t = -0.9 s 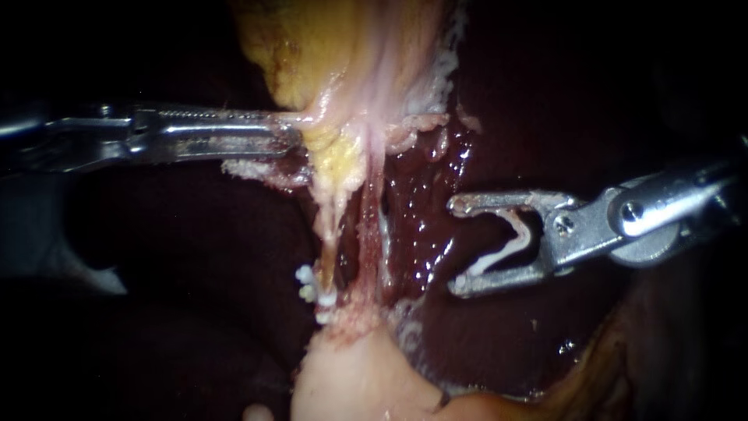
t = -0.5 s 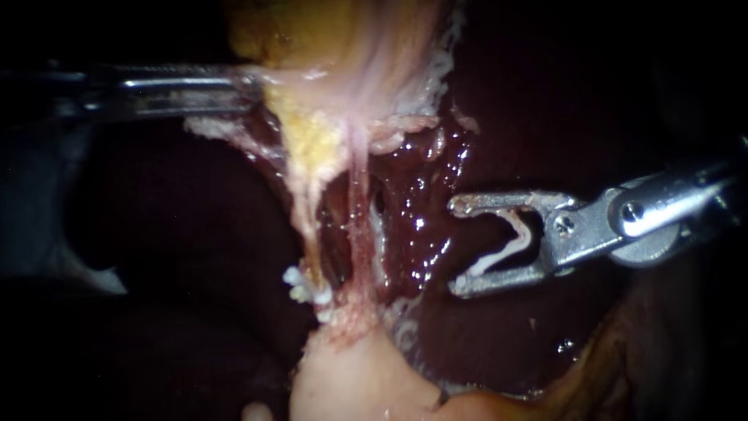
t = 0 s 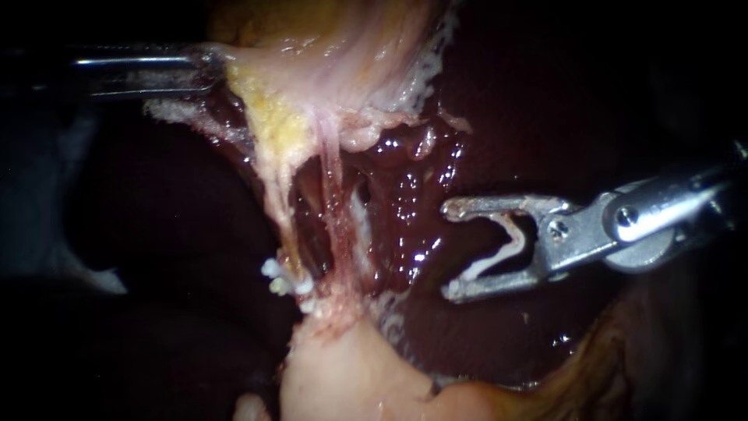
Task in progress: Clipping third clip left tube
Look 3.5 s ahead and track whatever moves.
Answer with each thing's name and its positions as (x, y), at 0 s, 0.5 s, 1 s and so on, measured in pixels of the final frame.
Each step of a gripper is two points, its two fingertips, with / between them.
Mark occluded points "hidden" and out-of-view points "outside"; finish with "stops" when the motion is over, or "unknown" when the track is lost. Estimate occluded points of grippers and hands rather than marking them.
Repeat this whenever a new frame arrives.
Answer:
white surgical clip: (490, 247) (409, 260) (356, 260) (319, 248) (273, 241) (251, 240) (245, 223) (234, 220)
yellowish duct with clips: (284, 227) (284, 227) (284, 227) (278, 227) (268, 227) (263, 228) stops
right gripper: (445, 209)/(445, 292) (369, 225)/(359, 303) (320, 226)/(302, 301) (281, 214)/(268, 288) (233, 210)/(224, 283) (209, 213)/(196, 282) (205, 195)/(189, 262) (188, 210)/(187, 223)

